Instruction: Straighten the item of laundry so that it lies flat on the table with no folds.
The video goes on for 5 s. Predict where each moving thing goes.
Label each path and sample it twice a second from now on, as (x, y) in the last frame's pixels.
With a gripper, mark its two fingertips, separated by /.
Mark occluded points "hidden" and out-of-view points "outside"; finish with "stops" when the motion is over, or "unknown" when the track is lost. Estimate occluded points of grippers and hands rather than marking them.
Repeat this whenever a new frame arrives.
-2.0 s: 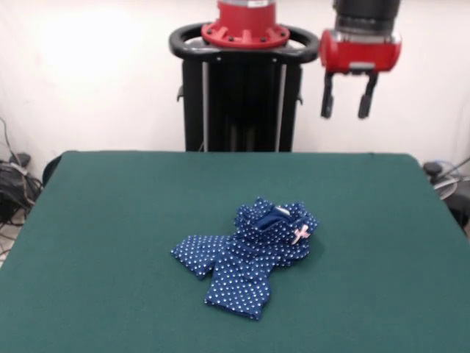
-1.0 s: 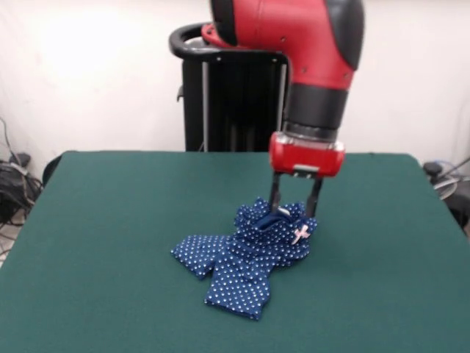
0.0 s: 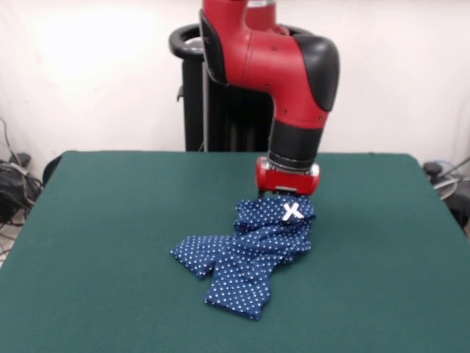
blue polka-dot pants: (252, 252) (253, 251) (256, 244) (257, 227) (248, 226) (249, 220) (250, 217) stops
gripper: (287, 224)/(266, 222) (279, 223)/(279, 223) (288, 203)/(288, 203) (276, 166)/(276, 166) (253, 179)/(253, 179) (252, 182)/(252, 182) (260, 181)/(245, 181) (280, 132)/(262, 132) (291, 108)/(273, 109) (308, 141)/(289, 141) (317, 160)/(296, 158)

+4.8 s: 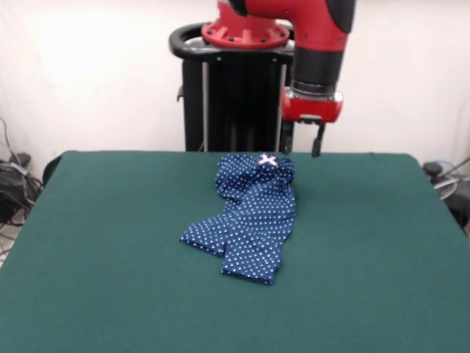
gripper: (314, 153)/(293, 152) (318, 176)/(296, 174) (314, 209)/(292, 207) (296, 249)/(273, 245) (289, 262)/(266, 257) (282, 263)/(282, 263) (291, 261)/(291, 261) (342, 253)/(342, 253) (385, 251)/(385, 251) (400, 231)/(376, 230) (370, 203)/(345, 199)

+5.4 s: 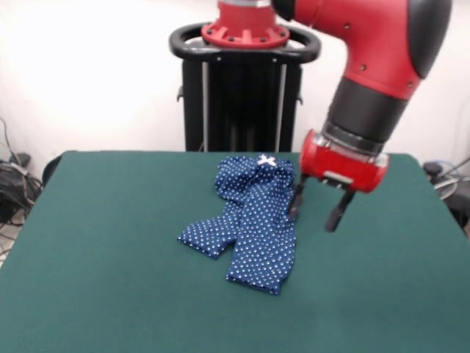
blue polka-dot pants: (253, 219) (253, 219) (253, 219) (253, 220) (254, 220) (256, 220) (258, 221) (262, 223) (280, 233) (299, 244) (300, 245)
gripper: (326, 227)/(299, 218) (286, 249)/(260, 239) (255, 266)/(231, 257) (256, 281)/(231, 274) (256, 280)/(251, 279) (262, 282)/(262, 282) (267, 287)/(267, 287) (283, 292)/(283, 292) (329, 303)/(329, 303) (377, 324)/(377, 324) (382, 325)/(353, 322)

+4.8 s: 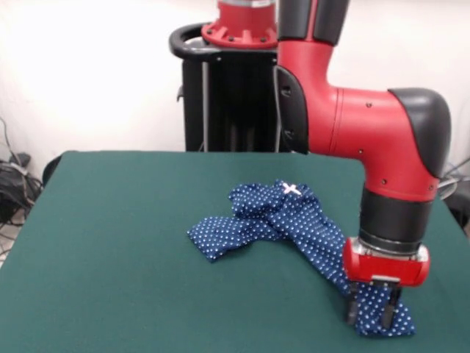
gripper: (377, 325)/(373, 325) (379, 312)/(351, 308) (363, 253)/(336, 250) (313, 234)/(287, 229) (284, 216)/(261, 211) (259, 209)/(236, 201) (238, 218)/(215, 209) (224, 227)/(202, 217) (221, 237)/(200, 228) (226, 243)/(207, 235) (220, 240)/(220, 240)

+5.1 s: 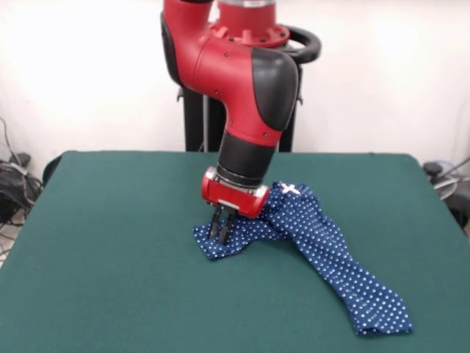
blue polka-dot pants: (300, 245) (299, 246) (297, 249) (293, 256) (289, 263) (287, 267) stops
gripper: (220, 241)/(220, 241) (219, 243)/(219, 243) (223, 261)/(223, 261) (224, 286)/(224, 286) (219, 307)/(219, 307) (220, 321)/(213, 319) (233, 305)/(205, 300) (255, 261)/(228, 257) (295, 247)/(269, 246) (324, 238)/(299, 240) (338, 230)/(315, 232)

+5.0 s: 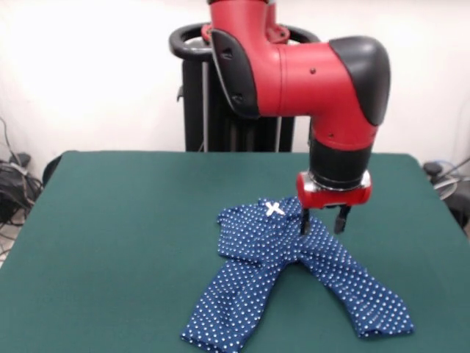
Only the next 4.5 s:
blue polka-dot pants: (286, 268) (286, 268) (286, 268) (286, 269) (286, 267) (278, 250) (264, 226) (260, 218) stops
gripper: (338, 230)/(315, 232) (335, 215)/(313, 218) (305, 208)/(283, 210) (282, 221)/(261, 221) (284, 220)/(263, 221) (273, 203)/(253, 203) (260, 180)/(241, 180) (260, 177)/(241, 177) (271, 170)/(251, 170) (274, 162)/(253, 162)

